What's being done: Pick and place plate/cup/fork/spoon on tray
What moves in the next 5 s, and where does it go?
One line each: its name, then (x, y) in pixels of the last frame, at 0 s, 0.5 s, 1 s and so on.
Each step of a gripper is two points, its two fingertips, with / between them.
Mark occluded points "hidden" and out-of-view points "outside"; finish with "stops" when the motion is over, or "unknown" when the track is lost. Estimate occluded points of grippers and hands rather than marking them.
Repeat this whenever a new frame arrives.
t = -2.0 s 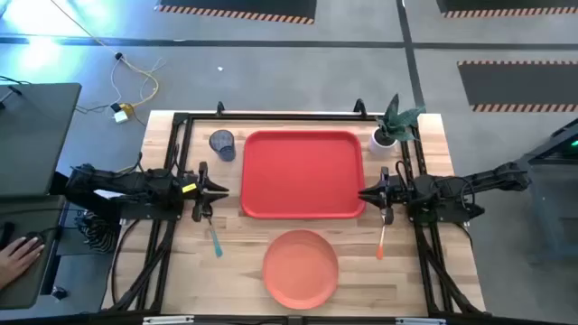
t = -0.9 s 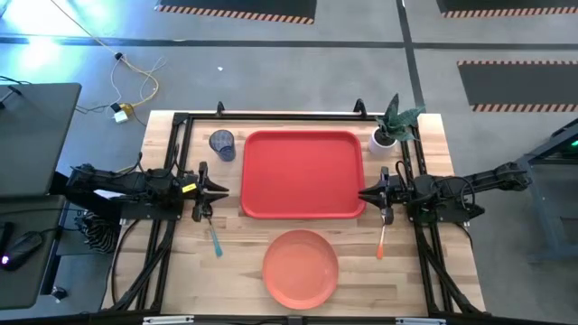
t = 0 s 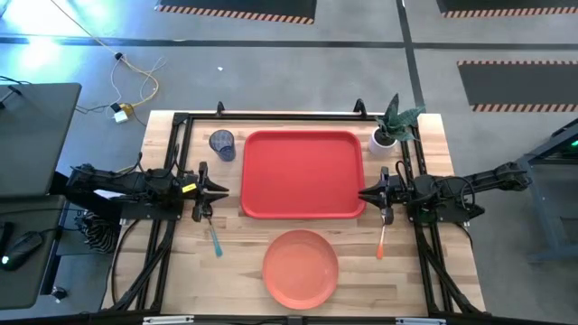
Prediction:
robot's left gripper: (229, 192)/(229, 195) (229, 192)/(229, 195) (229, 192)/(229, 195) (228, 189)/(227, 192) (223, 177)/(222, 179) (215, 163)/(214, 165) (209, 150)/(208, 153) (219, 146)/(220, 149) (222, 130)/(224, 133) (223, 129)/(225, 131) (231, 137)/(233, 139)
robot's right gripper: (359, 197)/(358, 194) (359, 197)/(358, 194) (359, 197)/(358, 194) (359, 197)/(358, 194) (359, 194)/(359, 192) (362, 183)/(361, 181) (369, 176)/(368, 174) stops

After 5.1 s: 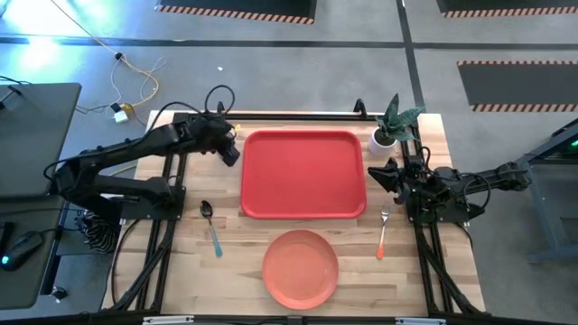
translucent blue cup: hidden (222, 145) (223, 145) (224, 145) (223, 145) (223, 145) (224, 145) (232, 140) (249, 126) (260, 129) (262, 139)
robot's left gripper: (232, 140)/(235, 142) (232, 143)/(234, 145) (227, 144)/(230, 145) (228, 144)/(230, 145) (227, 144)/(230, 146) (229, 148)/(231, 150) (230, 150)/(230, 150) (234, 143)/(234, 143) (250, 125)/(250, 125) (262, 138)/(262, 138) (261, 150)/(261, 150)

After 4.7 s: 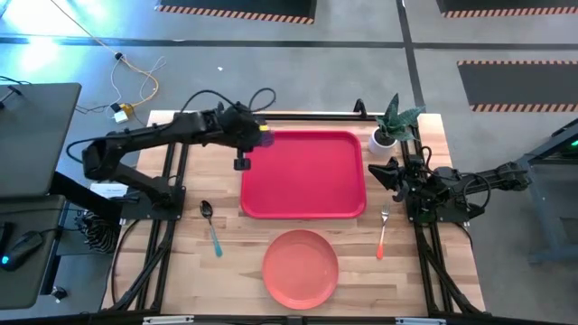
robot's left gripper: (260, 144)/(260, 144) (262, 150)/(262, 151) (262, 145)/(262, 146) (264, 146)/(264, 147) (263, 148)/(263, 148) (263, 146)/(264, 149) (262, 141)/(263, 145) (258, 132)/(259, 135) stops
robot's right gripper: (369, 169)/(369, 167) (368, 169)/(368, 168) (368, 170)/(368, 168) (368, 170)/(368, 168) (368, 170)/(368, 168) (368, 170)/(368, 168) (371, 168)/(370, 167) (388, 160)/(386, 158) (375, 174)/(374, 174) (365, 203)/(367, 203) (374, 212)/(377, 213)

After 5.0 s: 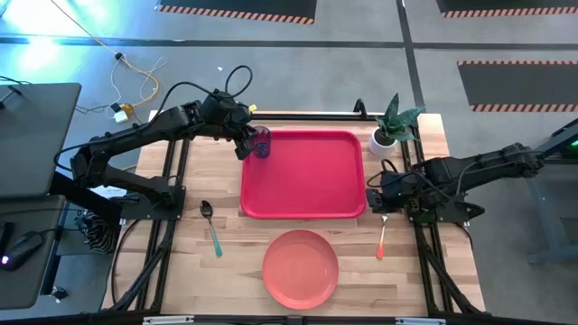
robot's right gripper: (374, 212)/(377, 213) (384, 222)/(387, 222) (384, 227)/(390, 227) (382, 224)/(390, 224) (380, 227)/(388, 227) (378, 230)/(386, 231) (381, 231)/(383, 231) (384, 231)/(384, 231) (371, 225)/(371, 225) (360, 203)/(360, 203) (362, 173)/(362, 173)

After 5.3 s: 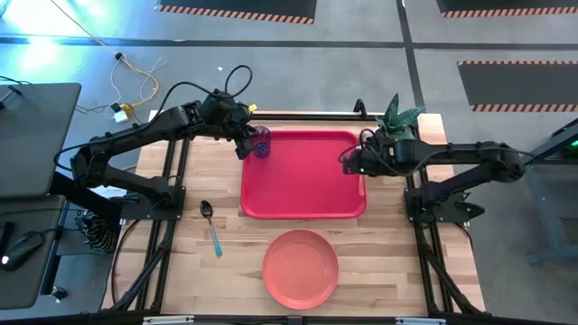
orange-handled fork: (359, 172) (355, 172) (351, 176) stops
robot's right gripper: (360, 165)/(360, 165) (354, 169)/(354, 169) (348, 176)/(348, 176) (348, 177)/(348, 177) (350, 175)/(350, 175) (350, 178)/(350, 178) (348, 178)/(351, 178) (347, 177)/(351, 176) (346, 180)/(351, 180) (347, 180)/(352, 180) (340, 172)/(345, 172)

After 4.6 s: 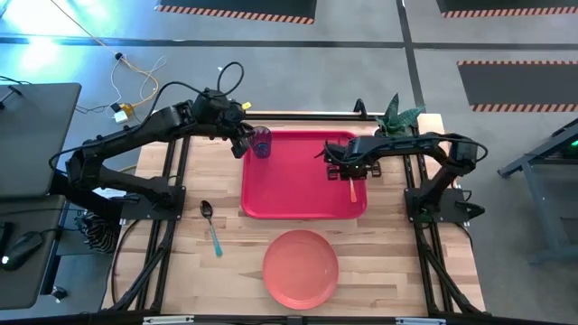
robot's left gripper: (253, 128)/(255, 131) (255, 139)/(256, 142) (259, 163)/(260, 166) (269, 177)/(270, 180) (267, 203)/(268, 207) (271, 221)/(273, 225) (269, 224)/(271, 228) (271, 224)/(274, 230) (277, 229)/(281, 236) (276, 233)/(280, 240) (276, 236)/(280, 242)
robot's right gripper: (347, 178)/(352, 178) (337, 170)/(342, 170) (329, 163)/(333, 162) (326, 169)/(329, 168) (326, 171)/(329, 169) (326, 173)/(329, 172) stops

